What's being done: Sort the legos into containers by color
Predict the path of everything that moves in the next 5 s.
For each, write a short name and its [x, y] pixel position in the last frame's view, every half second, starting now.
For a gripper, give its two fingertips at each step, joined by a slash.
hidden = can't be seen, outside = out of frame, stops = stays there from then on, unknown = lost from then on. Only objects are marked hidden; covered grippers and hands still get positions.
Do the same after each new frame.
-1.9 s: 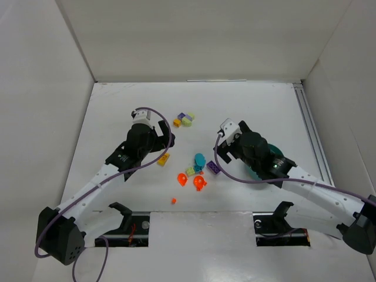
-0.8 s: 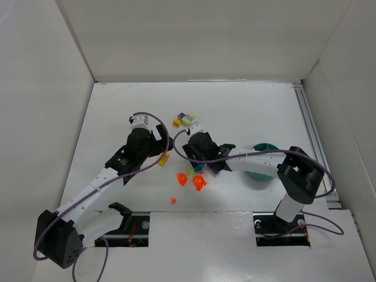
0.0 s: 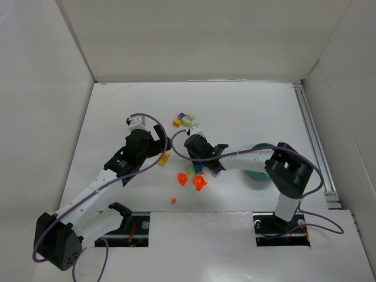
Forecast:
robot's left gripper: [151, 146]/[170, 139] [151, 146]/[170, 140] [153, 147]/[172, 141] [154, 148]/[172, 142] [155, 148]/[173, 143] [156, 149]/[175, 144] [180, 156]/[199, 159] [194, 160]/[208, 166] [195, 166]/[206, 170] [196, 168]/[203, 171] [208, 153]/[216, 156]
robot's right gripper: [195, 157]/[202, 153] [212, 145]/[221, 142] [265, 144]/[275, 145] [271, 147]/[281, 149] [267, 147]/[276, 148] [261, 146]/[276, 148] [259, 140]/[279, 139] [263, 144]/[284, 143] [264, 145]/[285, 144] [263, 146]/[284, 145] [271, 141]/[296, 141]

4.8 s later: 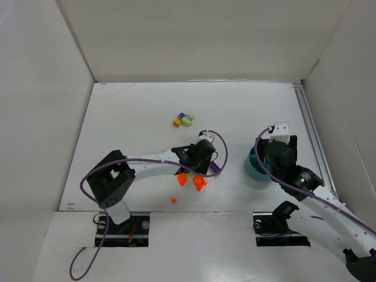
robot's left gripper: [197, 165]/[204, 167] [229, 141]/[236, 146] [260, 142]/[266, 148] [266, 148]/[272, 154] [267, 147]/[275, 154] [259, 142]/[275, 157] [205, 138]/[225, 145] [158, 158]/[177, 151] stops
robot's right gripper: [264, 146]/[286, 145] [288, 133]/[316, 138] [304, 140]/[332, 149] [304, 141]/[333, 149] [304, 141]/[333, 149] [304, 141]/[332, 149] [272, 134]/[298, 129] [217, 161]/[224, 144] [203, 179]/[205, 164] [197, 178]/[199, 165] [195, 181]/[197, 170]

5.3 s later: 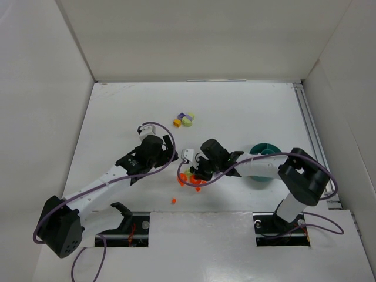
orange round lego piece: [196, 179] [205, 171] [234, 159] hidden hidden hidden hidden hidden [254, 163] stops
robot's left gripper: [158, 159]/[177, 153] [159, 159]/[177, 153] [162, 157]/[181, 152] [164, 157]/[182, 154] [165, 159]/[183, 155] [165, 159]/[184, 155] [167, 160]/[186, 157] [179, 176]/[190, 175] [184, 178]/[191, 178] [187, 176]/[188, 175] [195, 172]/[195, 172]
robot's right gripper: [194, 178]/[194, 175] [196, 165]/[196, 165] [246, 149]/[246, 148] [263, 161]/[263, 161] [265, 157]/[265, 157] [261, 158]/[264, 157] [251, 158]/[270, 151] [254, 152]/[276, 146] [254, 153]/[276, 147] [255, 154]/[277, 148] [260, 151]/[283, 146]

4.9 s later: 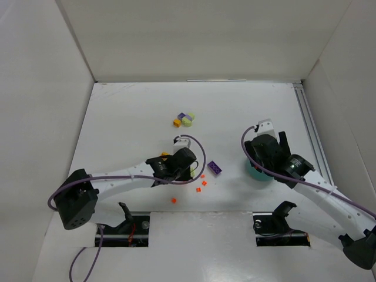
orange teardrop lego piece: hidden [253, 146] [260, 152] [255, 156] [257, 152] [256, 158] [255, 162] [255, 163] hidden [255, 163] [255, 163]
robot's left gripper: [189, 174]/[190, 174] [239, 148]/[239, 148] [262, 152]/[263, 152] [256, 154]/[256, 154] [257, 150]/[257, 150] [257, 157]/[257, 157] [254, 159]/[259, 158] [222, 130]/[241, 131] [155, 154]/[174, 145] [150, 159]/[170, 150] [151, 160]/[170, 151]
robot's right gripper: [257, 153]/[280, 147] [285, 141]/[311, 143] [293, 142]/[319, 147] [291, 142]/[318, 146] [291, 142]/[318, 147] [292, 142]/[319, 147] [292, 143]/[319, 147] [273, 138]/[298, 132] [216, 164]/[224, 148] [201, 173]/[205, 163] [198, 174]/[202, 165]

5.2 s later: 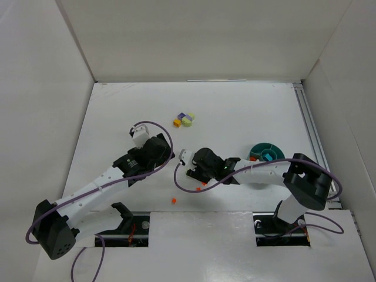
robot's right gripper: [198, 175]/[201, 166] [200, 177]/[203, 169] [203, 175]/[204, 173] [209, 161]/[211, 159] [204, 173]/[206, 168] [199, 172]/[201, 166] [199, 176]/[202, 167] [201, 173]/[203, 169] [201, 166]/[202, 164] [220, 155]/[220, 154] [258, 161]/[259, 160]

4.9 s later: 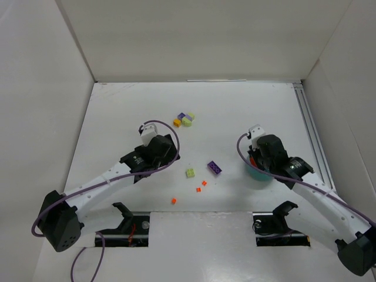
robot's left gripper: [156, 160]/[176, 153] [157, 160]/[177, 154] [161, 180]/[181, 175] [167, 202]/[179, 201] [173, 201]/[175, 201] [182, 190]/[184, 190] [206, 167]/[208, 167] [221, 156]/[223, 157] [236, 151]/[238, 152] [263, 153]/[265, 154] [265, 155]/[267, 157]
robot's right gripper: [257, 157]/[258, 157] [255, 164]/[263, 160] [243, 159]/[260, 146] [239, 153]/[254, 138] [241, 152]/[257, 137] [248, 148]/[267, 136] [273, 147]/[297, 143] [277, 147]/[302, 145] [287, 148]/[313, 151] [290, 150]/[316, 153] [291, 150]/[317, 154]

